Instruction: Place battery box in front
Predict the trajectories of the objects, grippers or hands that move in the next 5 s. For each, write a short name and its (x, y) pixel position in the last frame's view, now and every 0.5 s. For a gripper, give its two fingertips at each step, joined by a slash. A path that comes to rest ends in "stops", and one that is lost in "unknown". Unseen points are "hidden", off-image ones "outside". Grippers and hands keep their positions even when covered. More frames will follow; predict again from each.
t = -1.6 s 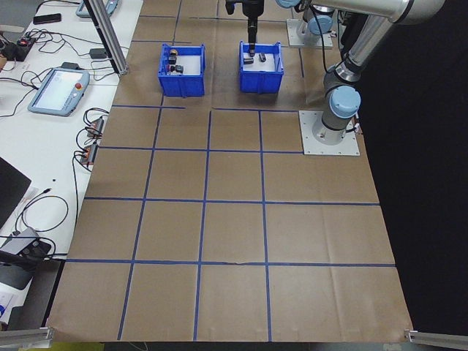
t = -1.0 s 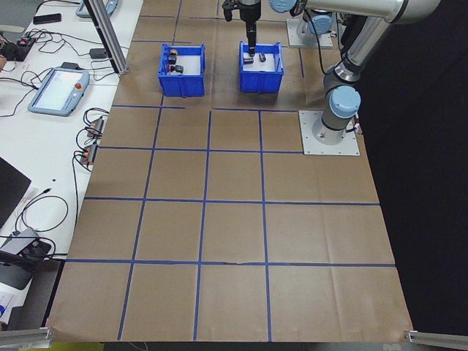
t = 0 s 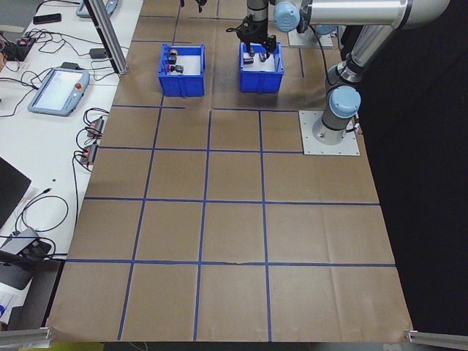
blue bin with push buttons: (181, 70) (181, 70) (181, 70) (181, 70) (181, 68) (177, 55) (173, 42) (177, 30) (191, 17) (204, 4) (212, 4)
blue bin with dark batteries: (261, 68) (261, 68) (261, 68) (261, 68) (261, 68) (262, 68) (263, 68) (258, 66) (248, 61) (238, 57) (216, 58)
left gripper: (182, 7)/(200, 12) (185, 29)/(205, 32) (189, 52)/(209, 52) (192, 61)/(208, 61) (193, 64)/(206, 64) (190, 49)/(201, 49) (187, 34)/(195, 33) (186, 26)/(192, 26) outside outside outside
right gripper: (249, 52)/(268, 57) (252, 55)/(271, 60) (255, 57)/(275, 62) (264, 56)/(285, 59) (274, 54)/(293, 56) (276, 57)/(290, 58) (278, 60)/(287, 61) (275, 60)/(281, 60) (265, 57)/(271, 57) (255, 53)/(260, 53) (232, 54)/(238, 54)

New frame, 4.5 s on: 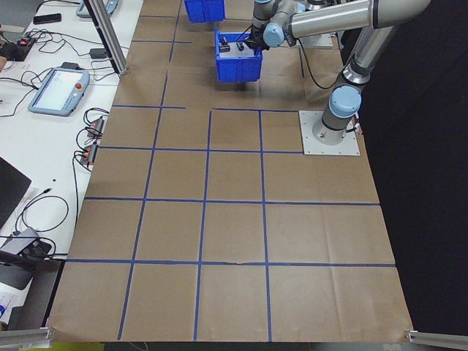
blue bin with push buttons: (204, 4) (212, 4) (220, 3) (225, 3) (225, 4) (227, 10) (230, 17) (238, 25) (240, 38) (241, 51) (241, 54)
blue bin with dark batteries: (238, 57) (217, 58) (195, 58) (179, 60) (176, 63) stops
left gripper: outside outside outside outside outside outside (247, 8)/(252, 8) (254, 16)/(259, 15) (256, 30)/(261, 29) (257, 44)/(263, 43) (254, 43)/(264, 44)
right gripper: (255, 53)/(261, 53) (233, 54)/(239, 54) (210, 54)/(216, 54) (193, 55)/(200, 55) (190, 56)/(198, 56) (200, 43)/(213, 46) (211, 29)/(228, 36) (226, 40)/(229, 44) (227, 40)/(229, 44) (228, 40)/(230, 43) (231, 43)/(233, 47)

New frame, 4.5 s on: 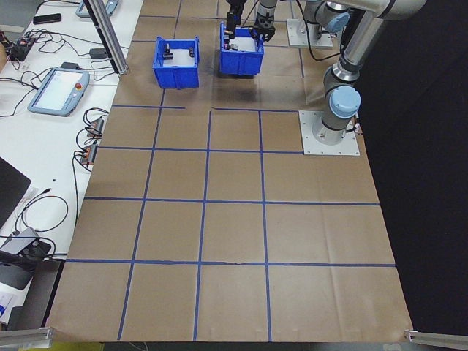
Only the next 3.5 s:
right gripper: (227, 39)/(230, 42) (231, 43)/(233, 46) (235, 47)/(236, 50) stops

